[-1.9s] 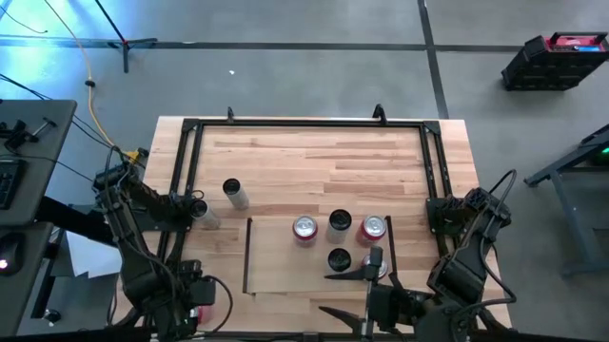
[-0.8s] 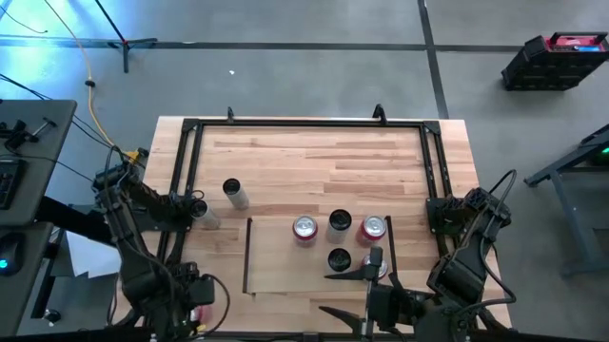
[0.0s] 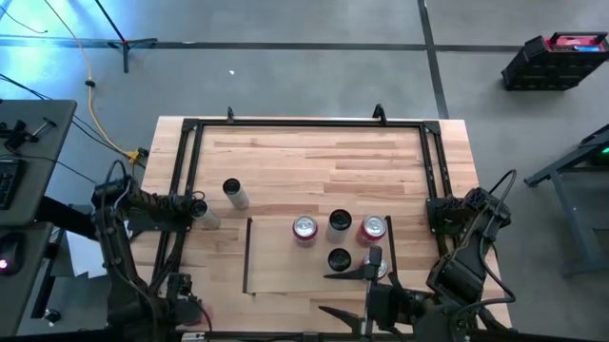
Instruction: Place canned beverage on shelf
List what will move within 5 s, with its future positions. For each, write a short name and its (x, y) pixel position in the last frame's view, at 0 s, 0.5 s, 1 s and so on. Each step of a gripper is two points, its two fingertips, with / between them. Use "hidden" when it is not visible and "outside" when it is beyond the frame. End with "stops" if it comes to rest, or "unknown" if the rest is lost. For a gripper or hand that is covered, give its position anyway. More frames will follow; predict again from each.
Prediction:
red beverage can: (194, 313) (194, 313) (194, 313) (194, 313) (198, 317) (201, 321) (213, 316) (237, 296) (260, 277) (273, 263) (270, 258)
robot's left gripper: (193, 297)/(187, 329) (197, 297)/(191, 328) (197, 298)/(191, 328) (198, 297)/(192, 327) (195, 300)/(190, 326) (200, 298)/(196, 321) (208, 311)/(202, 337) (227, 274)/(224, 300) (263, 253)/(261, 277) (266, 249)/(270, 271) (263, 244)/(271, 266)
robot's right gripper: (319, 303)/(323, 276) (319, 309)/(322, 282) (319, 312)/(322, 285) (319, 312)/(322, 285) (319, 312)/(322, 285) (319, 311)/(322, 284) (319, 296)/(324, 271) (322, 277)/(330, 254) (333, 253)/(342, 230) (339, 255)/(347, 232) (337, 259)/(344, 236)

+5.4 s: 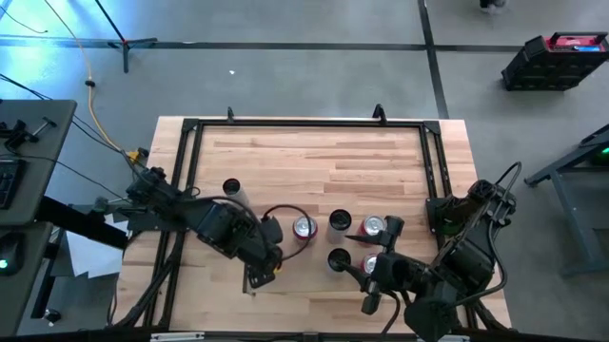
robot's left gripper: (261, 240)/(269, 261) (268, 241)/(275, 265) (274, 246)/(280, 272) (275, 245)/(279, 275) (275, 245)/(280, 275) (262, 239)/(259, 269) (265, 231)/(260, 260) (269, 244)/(265, 274) (270, 249)/(266, 280) (267, 253)/(264, 284) (260, 246)/(258, 270)
robot's right gripper: (337, 259)/(344, 236) (337, 259)/(344, 237) (337, 262)/(343, 239) (337, 263)/(343, 240) (337, 266)/(343, 243) (337, 268)/(343, 245) (337, 273)/(342, 250) stops

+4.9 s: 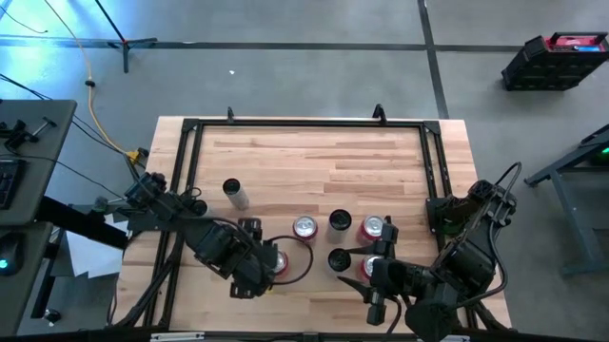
red beverage can: (278, 260) (279, 262) (287, 265) (289, 267) (293, 267) (296, 267) (297, 267) (296, 268) (298, 266) (301, 264) (303, 263)
robot's left gripper: (260, 244)/(258, 271) (267, 253)/(265, 271) (272, 260)/(272, 272) (274, 265)/(274, 275) (273, 270)/(273, 278) (282, 277)/(282, 282) (284, 280)/(283, 285) (276, 273)/(276, 275) (289, 277)/(289, 277) (287, 278)/(287, 278) (287, 257)/(287, 257)

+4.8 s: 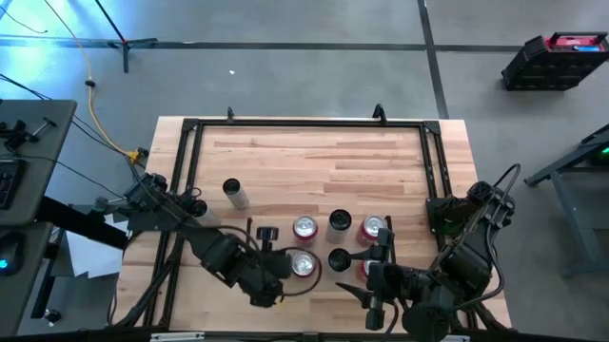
robot's left gripper: (285, 264)/(285, 264) (291, 257)/(291, 257) (293, 261)/(293, 261) (283, 267)/(283, 267) (269, 271)/(269, 271) stops
robot's right gripper: (337, 281)/(340, 258) (337, 281)/(340, 258) (334, 274)/(339, 251) (331, 273)/(335, 250) (310, 290)/(311, 269) (310, 337)/(309, 317) (314, 326)/(313, 314) (314, 303)/(314, 294) (309, 292)/(310, 282) (307, 287)/(307, 278) (306, 300)/(307, 288)

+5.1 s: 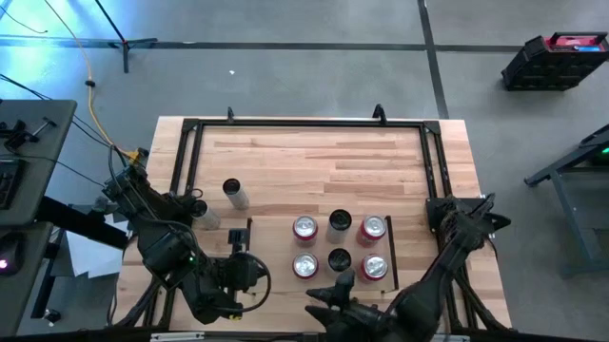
robot's left gripper: (268, 272)/(268, 272) (268, 272)/(268, 272) (268, 272)/(268, 272) (268, 272)/(268, 272) (268, 272)/(268, 272) (268, 272)/(268, 272) (268, 272)/(268, 272) (268, 274)/(268, 274) (270, 282)/(270, 282) (271, 287)/(271, 287) (272, 290)/(272, 290)
robot's right gripper: (305, 302)/(305, 289) (313, 284)/(310, 265) (314, 273)/(313, 253) (314, 276)/(312, 256) (315, 274)/(313, 254) (315, 273)/(313, 253) (312, 276)/(308, 257) (312, 277)/(308, 257) (339, 292)/(334, 269) (363, 283)/(364, 261) (354, 271)/(356, 252)

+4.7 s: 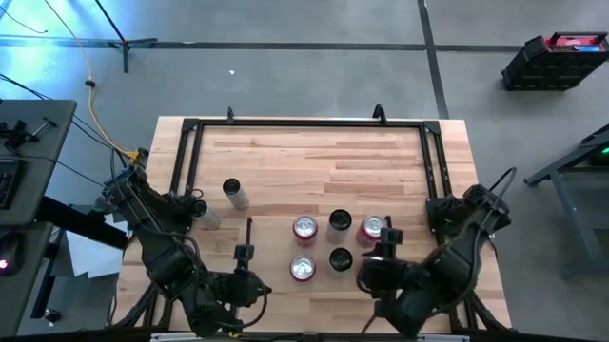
robot's left gripper: (272, 290)/(272, 290) (272, 290)/(272, 290) (272, 290)/(272, 290) (274, 289)/(274, 289) (307, 266)/(307, 266) (319, 259)/(319, 259) (323, 261)/(322, 266) (324, 252)/(324, 268) (328, 251)/(328, 265) stops
robot's right gripper: (360, 277)/(362, 257) (352, 274)/(353, 254) (349, 277)/(349, 257) (353, 275)/(353, 255) (355, 272)/(357, 251) (357, 277)/(359, 257) stops

